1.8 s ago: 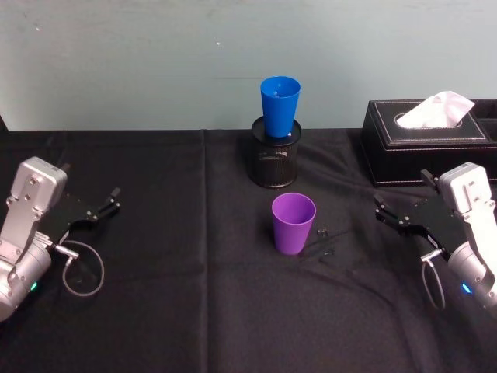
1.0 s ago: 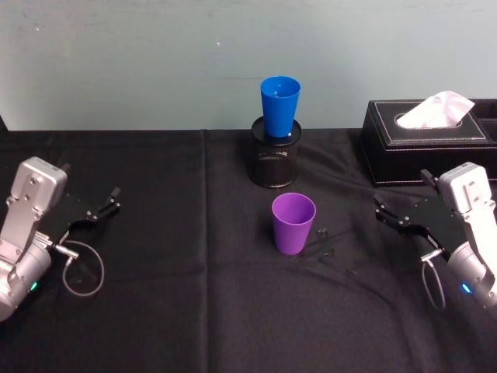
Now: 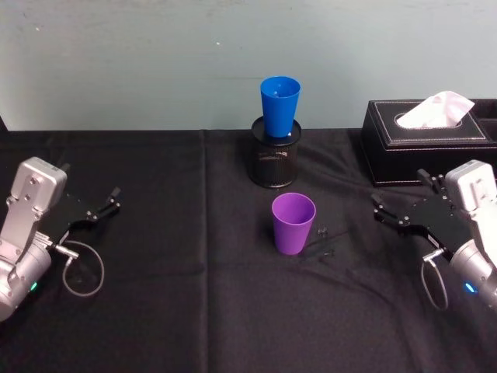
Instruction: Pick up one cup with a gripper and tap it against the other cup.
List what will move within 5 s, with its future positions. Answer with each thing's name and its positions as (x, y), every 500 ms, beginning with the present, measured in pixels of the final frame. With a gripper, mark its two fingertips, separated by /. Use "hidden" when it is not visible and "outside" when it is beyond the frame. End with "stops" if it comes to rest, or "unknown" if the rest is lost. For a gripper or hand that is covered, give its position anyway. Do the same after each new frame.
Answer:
purple plastic cup: (293, 222) (293, 222) (293, 222) (293, 222) (293, 222) (293, 222) (293, 217) (297, 198) (301, 173) (301, 166) (300, 165)
robot's right gripper: (377, 198)/(420, 174) (350, 225)/(382, 196) (317, 245)/(345, 211) (293, 234)/(321, 203) (278, 229)/(306, 201) (271, 227)/(299, 199) (274, 223)/(296, 202) (278, 197)/(299, 176) (282, 169)/(305, 148) (279, 164)/(302, 143) (279, 164)/(302, 143)

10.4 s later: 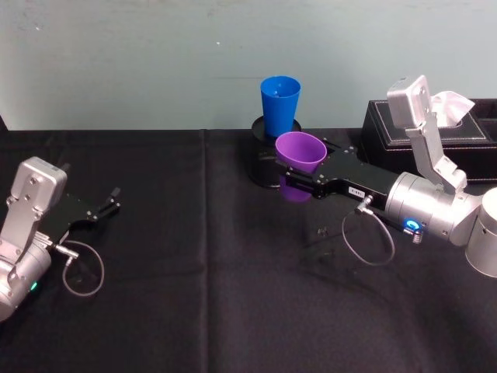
purple plastic cup: (300, 165) (300, 165) (293, 155) (288, 143) (284, 130) (281, 124) stops
robot's right gripper: (279, 165)/(302, 143) (279, 165)/(302, 143) (274, 156)/(296, 135) (267, 138)/(290, 119) (265, 126)/(289, 111) (261, 117)/(284, 103) stops

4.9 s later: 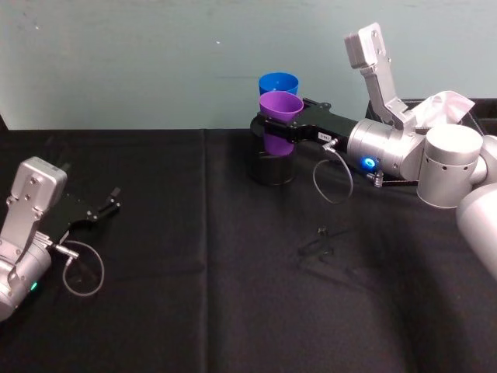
purple plastic cup: (280, 122) (280, 122) (280, 122) (280, 122) (280, 122) (280, 122) (280, 122) (280, 122) (284, 132) (291, 154) (297, 180)
robot's right gripper: (261, 117)/(284, 104) (261, 117)/(284, 104) (261, 117)/(284, 104) (261, 117)/(284, 104) (261, 117)/(284, 104) (261, 117)/(284, 104) (261, 117)/(284, 104) (261, 117)/(284, 104) (265, 122)/(288, 107) (272, 153)/(295, 136) (277, 180)/(301, 162)

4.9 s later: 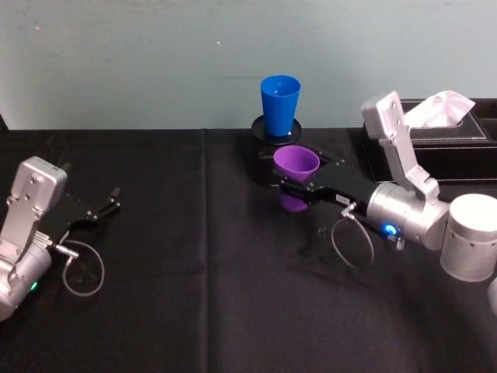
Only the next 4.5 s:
purple plastic cup: (296, 176) (303, 196) (301, 214) stops
robot's right gripper: (276, 175)/(299, 158) (284, 193)/(308, 177) (283, 211)/(307, 195) (279, 215)/(305, 196) (280, 204)/(314, 181) (309, 170)/(348, 152) (346, 172)/(391, 155) (358, 179)/(403, 163) stops

